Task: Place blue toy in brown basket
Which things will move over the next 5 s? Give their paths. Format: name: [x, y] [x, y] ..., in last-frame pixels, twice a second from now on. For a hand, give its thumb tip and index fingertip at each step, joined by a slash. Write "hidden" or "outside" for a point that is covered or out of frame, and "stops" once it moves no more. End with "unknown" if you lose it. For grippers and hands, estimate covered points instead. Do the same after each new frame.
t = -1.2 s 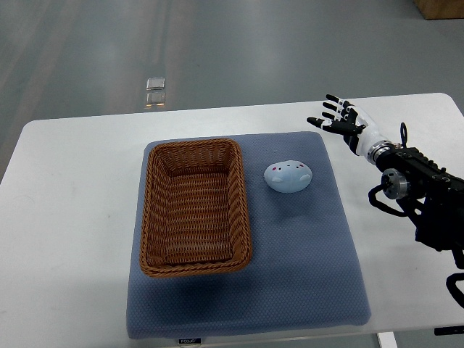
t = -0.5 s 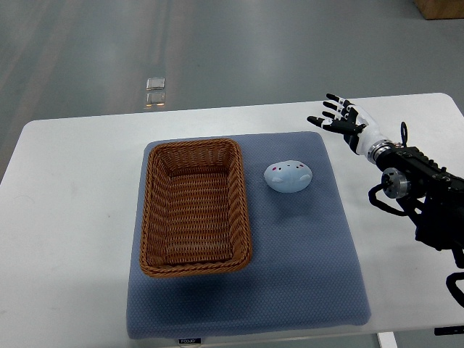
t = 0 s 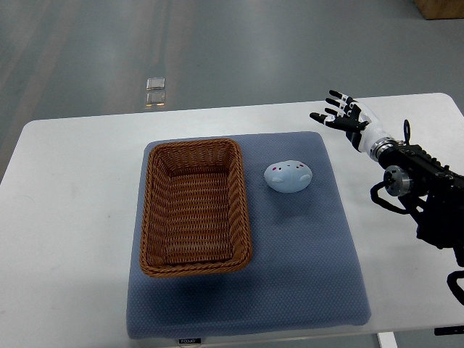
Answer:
light blue plush toy: [288, 176] [288, 176] [288, 176] [288, 176] [288, 176] [288, 177] [287, 172] [267, 150] [219, 142] [196, 171] [199, 181]
black and white robot hand: [310, 115]/[330, 92] [315, 115]/[331, 91] [306, 134]/[303, 103] [297, 153]/[275, 115] [297, 176]/[265, 138] [300, 191]/[269, 160] [294, 181]/[273, 159] [271, 152]/[256, 134] [226, 148]/[206, 127] [212, 167]/[183, 135] [222, 159]/[189, 114]

